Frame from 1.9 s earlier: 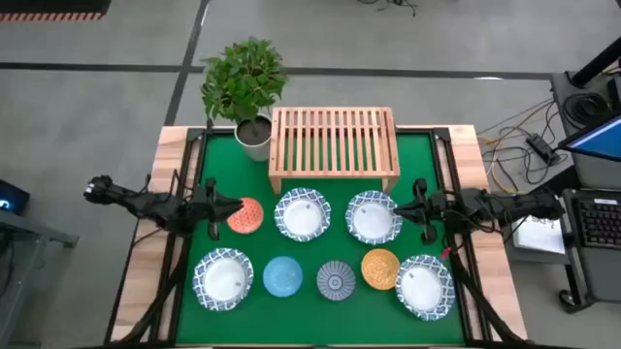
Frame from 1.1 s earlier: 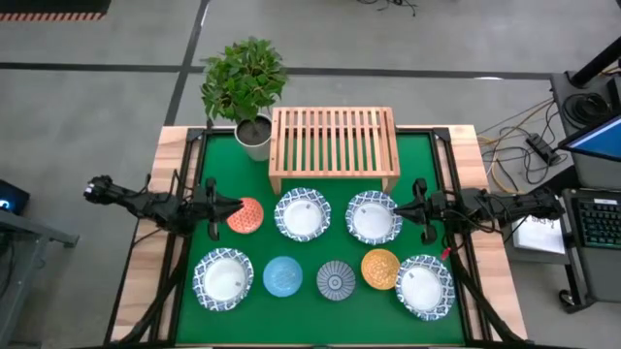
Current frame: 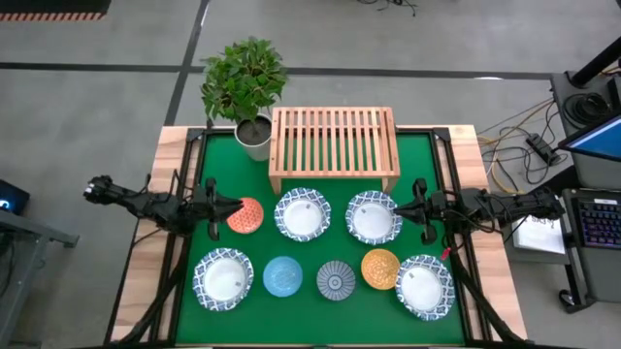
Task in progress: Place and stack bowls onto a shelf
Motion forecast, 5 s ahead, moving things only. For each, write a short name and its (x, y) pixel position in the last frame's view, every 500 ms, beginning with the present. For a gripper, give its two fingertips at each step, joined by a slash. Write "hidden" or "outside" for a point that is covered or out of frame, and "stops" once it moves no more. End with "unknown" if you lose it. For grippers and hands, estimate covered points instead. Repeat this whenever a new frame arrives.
blue bowl: (282, 276) (282, 276) (282, 276) (282, 276) (282, 276) (282, 276) hidden (282, 276) (282, 275) (282, 274) (300, 219)
robot's left gripper: (243, 203)/(244, 205) (243, 203)/(244, 205) (233, 190)/(232, 191) (232, 185)/(231, 186) (254, 219)/(255, 221) (254, 256)/(255, 258) (283, 270)/(283, 279) (281, 288)/(280, 301) (281, 291)/(280, 300) (278, 295)/(278, 296) (292, 263)/(292, 263)
robot's right gripper: (392, 213)/(392, 212) (392, 213)/(392, 212) (397, 205)/(397, 205) (406, 187)/(406, 187) (401, 183)/(401, 183) stops

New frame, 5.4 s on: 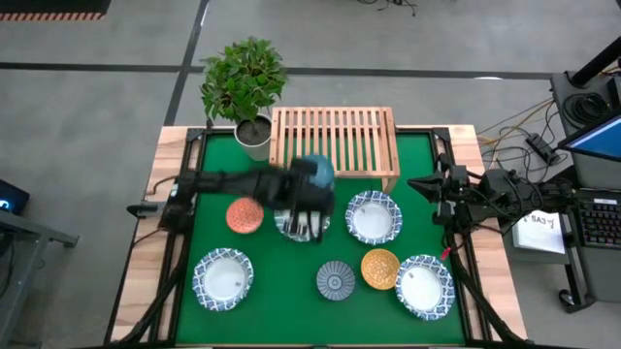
blue bowl: (314, 175) hidden hidden hidden hidden (299, 131) stops
robot's left gripper: (310, 192)/(310, 192) (301, 143)/(302, 144) (301, 146)/(301, 147) (300, 150)/(301, 151) (301, 146)/(302, 153) (302, 157)/(302, 166) (303, 212)/(301, 221) (286, 223)/(286, 232) (269, 207)/(270, 216) stops
robot's right gripper: (399, 185)/(399, 185) (399, 186)/(399, 186) (399, 187)/(399, 186) (399, 187)/(399, 186) (399, 187)/(399, 187) (393, 197)/(393, 197) (375, 211)/(375, 211) (367, 218)/(368, 218) (365, 224)/(365, 224) (352, 230)/(353, 230) (355, 236)/(358, 228)

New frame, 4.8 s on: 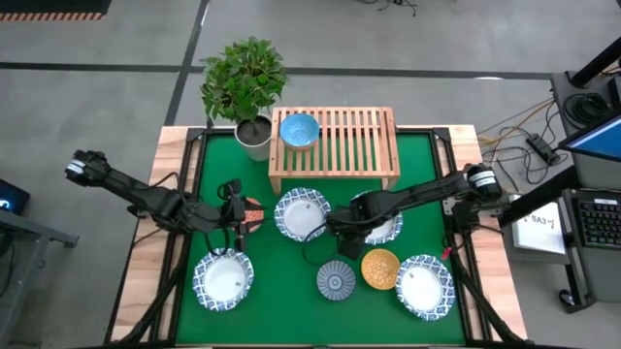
white dish with blue patterned rim: (374, 217) (374, 216) (375, 214) (370, 217) (349, 217) (340, 181) (356, 130) stops
robot's right gripper: (352, 235)/(354, 230) (354, 237)/(358, 229) (354, 233)/(356, 228) (356, 235)/(356, 235) (350, 241)/(350, 241) (344, 189)/(344, 189) (351, 148)/(351, 147) (350, 149)/(351, 149) (352, 151)/(354, 143) (356, 172)/(359, 162) (354, 233)/(354, 221)

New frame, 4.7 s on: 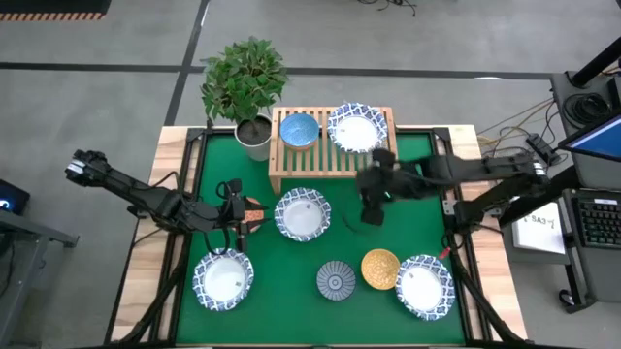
coral dotted bowl: (244, 215) (244, 215) (244, 215) (244, 215) (246, 215) (249, 213) (257, 205) (272, 173) (283, 134) (293, 124) (296, 123)
robot's left gripper: (270, 209)/(271, 218) (271, 222)/(273, 229) (252, 229)/(253, 237) (247, 227)/(249, 235) (252, 229)/(253, 234) (252, 233)/(252, 233) (256, 228)/(256, 228) (270, 195)/(270, 195) (281, 154)/(281, 154) (291, 142)/(291, 142) (294, 141)/(294, 141)
robot's right gripper: (354, 194)/(356, 184) (357, 244)/(356, 234) stops

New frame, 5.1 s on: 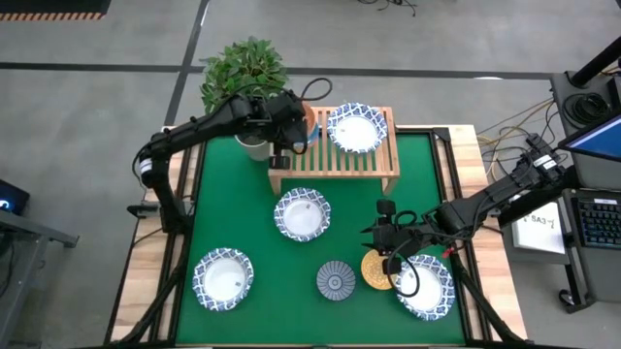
robot's left gripper: (295, 140)/(295, 140) (296, 140)/(296, 140) (296, 140)/(296, 141) (298, 139)/(298, 140) (299, 137)/(299, 139) (297, 138)/(297, 139) (297, 133)/(298, 142) (299, 153)/(299, 160) (290, 208)/(289, 212) (289, 228)/(288, 232) (283, 216)/(283, 220)
robot's right gripper: (361, 243)/(361, 234) (361, 243)/(361, 234) (361, 242)/(361, 233) (361, 242)/(361, 233) (362, 242)/(362, 233) (362, 242)/(362, 233) (362, 242)/(362, 233) (363, 246)/(363, 237) (363, 247)/(364, 238) (355, 239)/(356, 229) (335, 236)/(335, 227)

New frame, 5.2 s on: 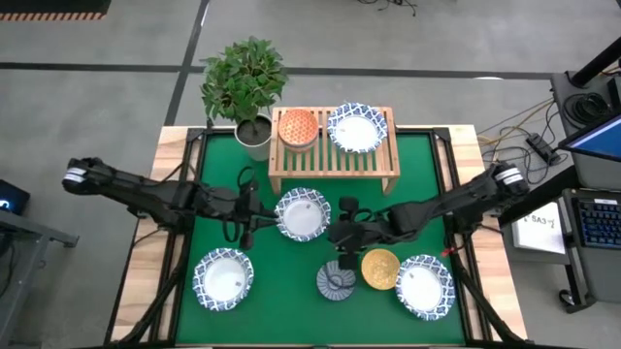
white dish with blue patterned rim: (302, 214) (302, 214) (302, 214) (306, 215) (307, 224) (317, 204) (339, 160) (348, 139) (358, 119) stops
robot's right gripper: (325, 237)/(325, 228) (308, 243)/(307, 234) (309, 243)/(308, 234) (310, 242)/(309, 238) (311, 246)/(311, 246) (324, 230)/(324, 230) (343, 175)/(343, 175) (352, 144)/(353, 144) (354, 137)/(354, 137) stops

